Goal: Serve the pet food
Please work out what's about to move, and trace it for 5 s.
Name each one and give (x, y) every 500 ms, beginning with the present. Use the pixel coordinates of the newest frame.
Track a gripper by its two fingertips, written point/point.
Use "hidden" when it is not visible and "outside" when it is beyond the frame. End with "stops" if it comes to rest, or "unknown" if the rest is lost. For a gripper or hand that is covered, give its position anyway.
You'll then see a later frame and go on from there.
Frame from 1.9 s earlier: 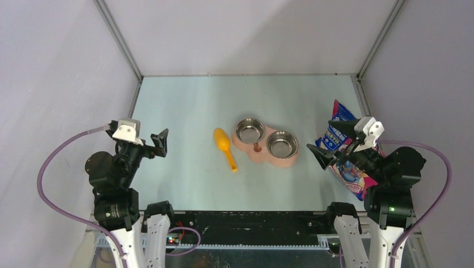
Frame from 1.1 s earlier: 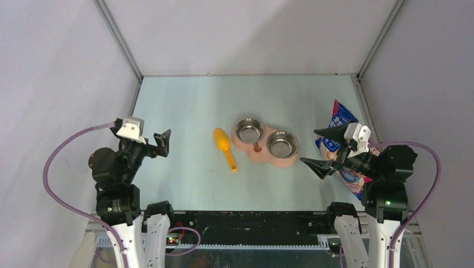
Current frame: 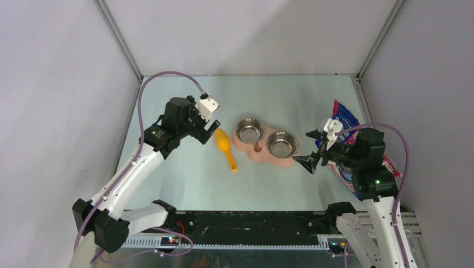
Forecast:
pink double pet bowl: (265, 142) (265, 142) (265, 142) (265, 142) (265, 142) (264, 142) (263, 141) (250, 125) (229, 112) (214, 106) (212, 104)
robot's left gripper: (195, 114)/(212, 130) (209, 112)/(223, 127) (222, 108)/(236, 122) (227, 111)/(241, 124) (228, 117)/(243, 128) (232, 122)/(241, 129) (235, 125)/(237, 127) (223, 116)/(225, 116) (198, 109)/(200, 109) (185, 107)/(186, 107) (174, 105)/(189, 102)

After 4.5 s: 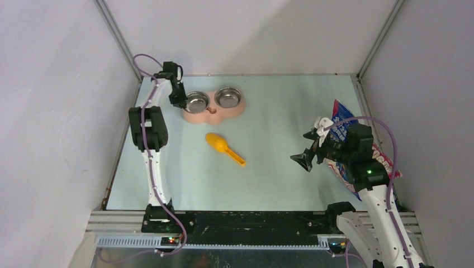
robot's left gripper: (184, 107)/(186, 107) (174, 106)/(189, 103) (175, 112)/(192, 109) (186, 119)/(201, 118) (186, 110)/(201, 109) (190, 112)/(202, 111) (196, 113)/(206, 113) (197, 114)/(210, 114) (221, 125)/(235, 138) (233, 139)/(243, 156) (223, 148)/(231, 166)

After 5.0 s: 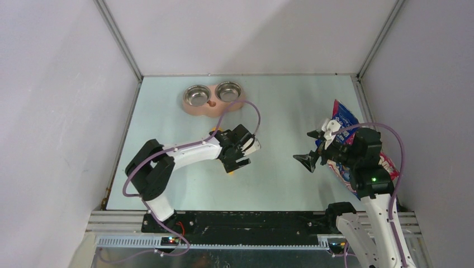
orange plastic scoop: (221, 147) (211, 147) (203, 144) (201, 145) (202, 141) (199, 138) (180, 136) (167, 117) (169, 122) stops
robot's left gripper: (222, 149)/(230, 166) (203, 146)/(213, 162) (194, 136)/(209, 151) (193, 145)/(210, 154) (197, 147)/(213, 153) (195, 148)/(200, 149) (176, 145)/(179, 145) (164, 127)/(168, 127) (165, 131)/(172, 130) (161, 134)/(179, 132) (168, 120)/(187, 123)
robot's right gripper: (293, 155)/(306, 134) (294, 155)/(307, 134) (294, 155)/(306, 135) (294, 155)/(306, 135) (294, 155)/(306, 135) (294, 156)/(306, 135) (294, 156)/(306, 135) (296, 155)/(309, 134) (307, 145)/(327, 125) (351, 124)/(384, 119) (400, 118)/(439, 126)

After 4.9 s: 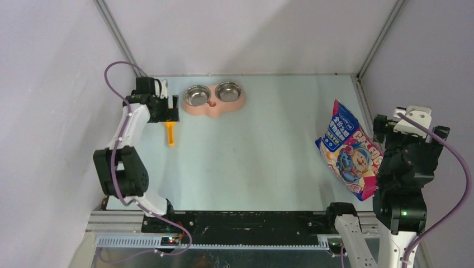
colourful cat food bag: (352, 153) (352, 153) (352, 153) (352, 153) (352, 153) (352, 153) (347, 152) (334, 154) (325, 157) stops
robot's left gripper: (159, 121)/(179, 120) (199, 124)/(216, 136) (234, 114)/(248, 131) (261, 121)/(272, 136) (289, 134)/(299, 147) (304, 145)/(317, 151) (314, 150)/(322, 151) (305, 158)/(312, 158) (252, 124)/(264, 127) (247, 138)/(259, 142) (246, 138)/(258, 143)
robot's right gripper: (392, 119)/(431, 125) (411, 122)/(444, 126) (401, 138)/(422, 139) (387, 158)/(405, 160) (385, 163)/(402, 164) (384, 163)/(400, 163) (373, 158)/(388, 156) (348, 145)/(361, 141) (310, 134)/(320, 129) (379, 131)/(396, 132) (369, 177)/(384, 176)

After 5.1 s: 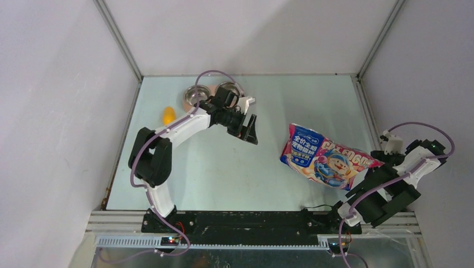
colourful cat food bag: (325, 158) (315, 153) (295, 144) (275, 135) (263, 132) stops
robot's left gripper: (246, 138)/(257, 143) (235, 130)/(247, 138) (213, 129)/(226, 135) (200, 128)/(214, 134) (194, 126)/(209, 135) (188, 126)/(204, 135) (184, 116)/(202, 124) (172, 85)/(194, 96) (202, 88)/(220, 98) (214, 90)/(229, 99) (216, 96)/(231, 106)
robot's right gripper: (365, 177)/(379, 177) (341, 169)/(354, 168) (315, 157)/(326, 157) (299, 137)/(311, 137) (288, 136)/(299, 134) (288, 136)/(299, 134) (317, 123)/(330, 125) (312, 95)/(329, 87) (262, 94)/(274, 79) (255, 102)/(266, 87) (237, 104)/(248, 89)

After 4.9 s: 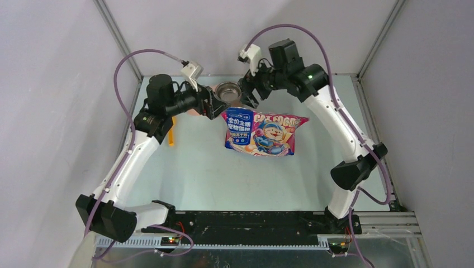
robot's left gripper: (216, 94)/(230, 104) (217, 100)/(231, 110) (217, 98)/(231, 108) (215, 99)/(230, 108) (215, 99)/(230, 107) (217, 99)/(231, 107) (222, 101)/(230, 106) (225, 105)/(236, 112) (231, 107)/(235, 110) stops
robot's right gripper: (240, 101)/(250, 86) (236, 113)/(247, 97) (243, 103)/(255, 88) (240, 107)/(253, 92) (239, 111)/(250, 96) (236, 111)/(248, 95) (234, 113)/(245, 98) (236, 113)/(250, 101) (237, 114)/(250, 103) (240, 112)/(255, 102) (246, 113)/(261, 104)

